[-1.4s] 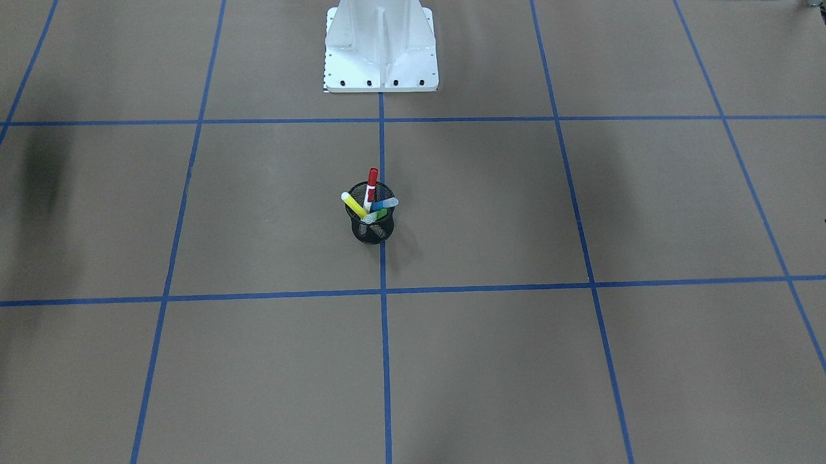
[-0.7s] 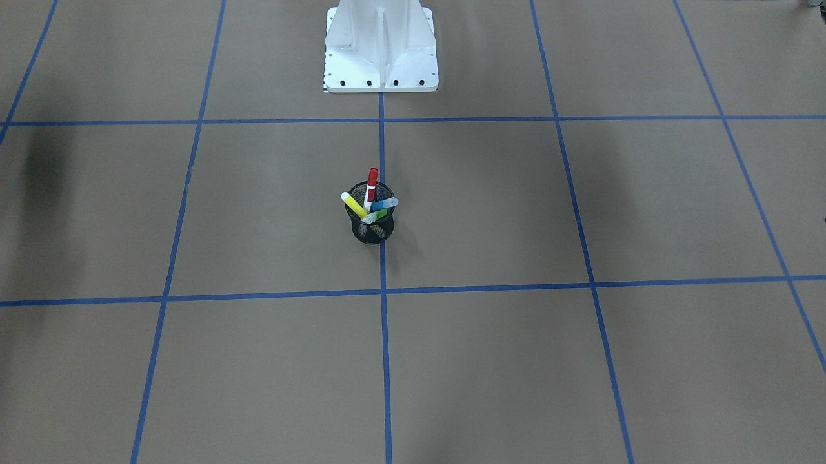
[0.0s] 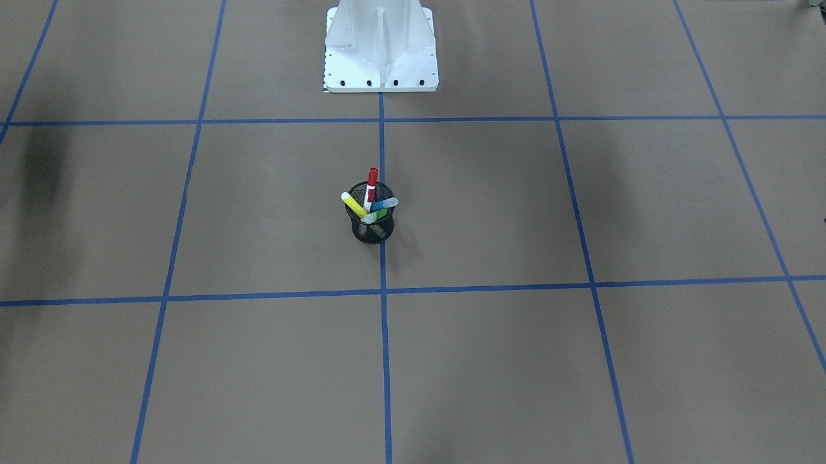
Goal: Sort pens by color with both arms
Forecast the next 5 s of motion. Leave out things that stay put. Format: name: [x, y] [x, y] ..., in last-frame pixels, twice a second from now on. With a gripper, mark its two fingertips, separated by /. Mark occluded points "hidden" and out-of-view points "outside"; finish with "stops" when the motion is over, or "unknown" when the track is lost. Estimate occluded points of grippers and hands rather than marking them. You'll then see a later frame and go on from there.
robot's left gripper: outside outside outside/[814, 227] [789, 229]/[739, 223] [739, 220]/[691, 215] [738, 218]/[690, 214] [744, 217]/[695, 209] [747, 216]/[698, 207] stops
robot's right gripper: outside outside outside outside outside [29, 221]/outside [97, 216]/[46, 225] [168, 206]/[119, 216] [255, 201]/[207, 209] [322, 190]/[275, 195] [377, 183]/[328, 186]

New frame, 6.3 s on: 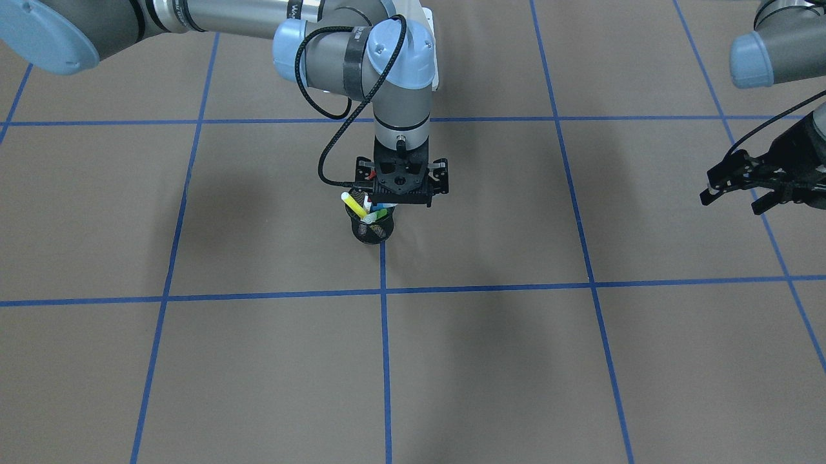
robot's right gripper: [426, 204]/[377, 203] [417, 199]/[369, 198] [426, 194]/[379, 194] [416, 197]/[374, 199] [413, 198]/[376, 201] [412, 198]/[379, 202] [410, 200]/[379, 203] [407, 202]/[381, 204] [403, 203]/[383, 205] stops

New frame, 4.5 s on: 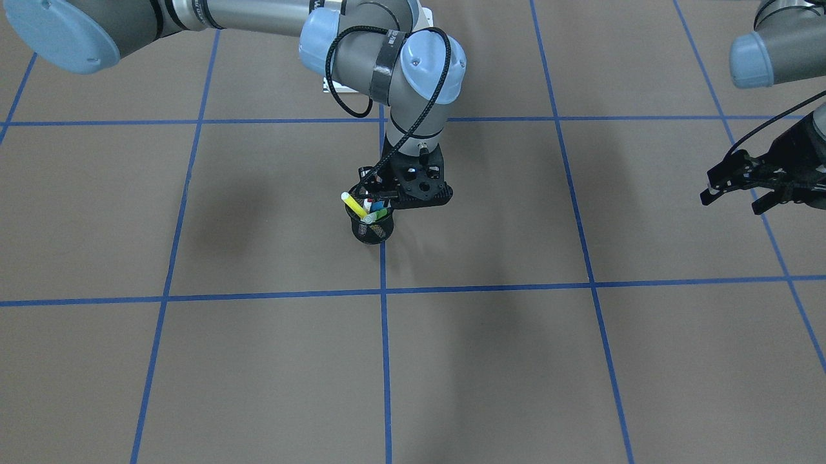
blue marker pen: [377, 208] [377, 207] [377, 204] [377, 201] [374, 196] [368, 189] [356, 193] [341, 201] [316, 232] [290, 263] [272, 290]
robot's right gripper: [400, 202]/[384, 204] [399, 202]/[385, 204] [396, 203]/[386, 204] [395, 202]/[386, 203] [388, 191]/[378, 191] [383, 182]/[373, 183] [378, 181]/[367, 182] [350, 196]/[338, 197] [303, 239]/[291, 240] [279, 262]/[267, 263] [275, 279]/[264, 280]

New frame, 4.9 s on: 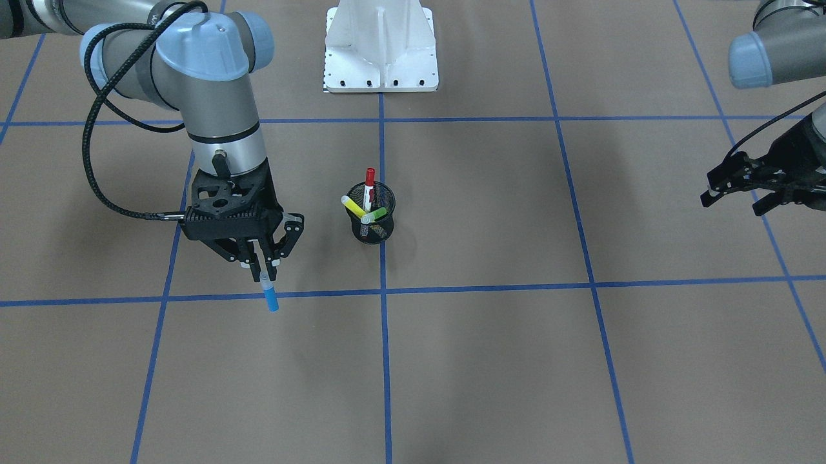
blue marker pen: [268, 289] [289, 295] [306, 299] [321, 302] [314, 306] [300, 311] [301, 307] [305, 300] [308, 297] [310, 296] [327, 294]
robot's right gripper: [272, 278]/[261, 279] [288, 281]/[277, 282] [304, 277]/[294, 278] [316, 279]/[307, 280] [309, 281]/[301, 282] [296, 282]/[288, 283] [292, 283]/[283, 283] [305, 268]/[296, 269] [304, 266]/[295, 267] [308, 266]/[300, 266] [323, 261]/[297, 263]

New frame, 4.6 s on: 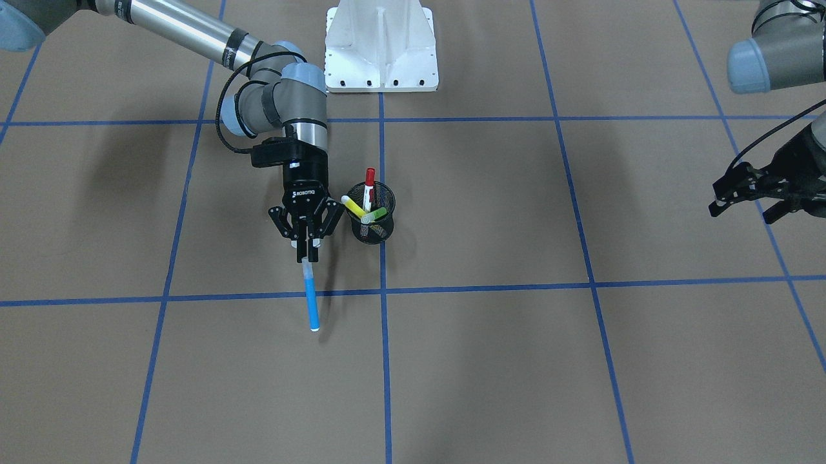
blue marker pen: [311, 295] [333, 293] [354, 291] stops
robot's left gripper: [763, 221]/[712, 213] [763, 221]/[712, 213] [761, 224]/[710, 216] [754, 234]/[700, 225] [733, 233]/[678, 229] [613, 210]/[561, 212] [513, 190]/[464, 195] [449, 185]/[399, 192] [411, 176]/[365, 182] [392, 166]/[353, 171] [383, 168]/[358, 171]
robot's right gripper: [311, 265]/[302, 265] [331, 257]/[294, 261] [346, 258]/[296, 266] [309, 283]/[253, 291] [224, 272]/[161, 279] [163, 246]/[99, 253] [149, 232]/[86, 239] stops

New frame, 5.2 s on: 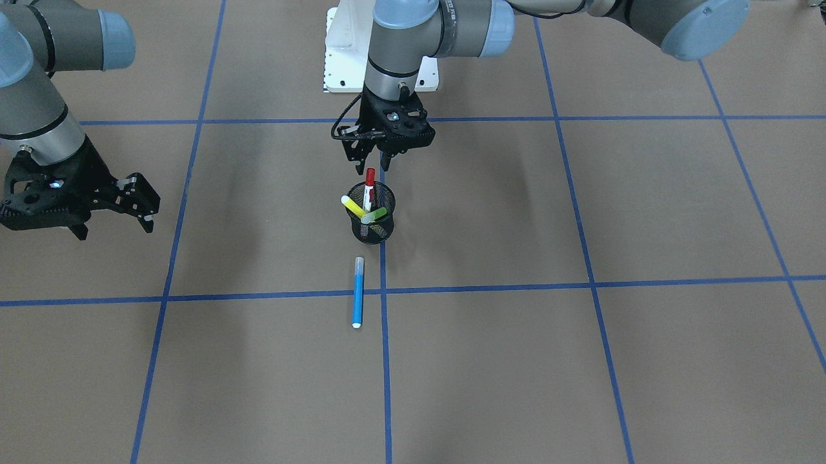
white marker with red cap: [368, 201] [368, 201] [369, 201] [370, 198] [372, 192] [374, 187] [375, 187] [375, 188] [376, 192] [383, 228] [391, 264]
robot's left gripper: [383, 169]/[359, 172] [381, 171]/[361, 173] [378, 173]/[364, 175] [376, 173]/[367, 175] [376, 173]/[368, 174] [378, 160]/[369, 161] [381, 136]/[372, 137] [376, 128]/[367, 129] [382, 155]/[373, 155] [383, 210]/[374, 210] [393, 254]/[384, 255]

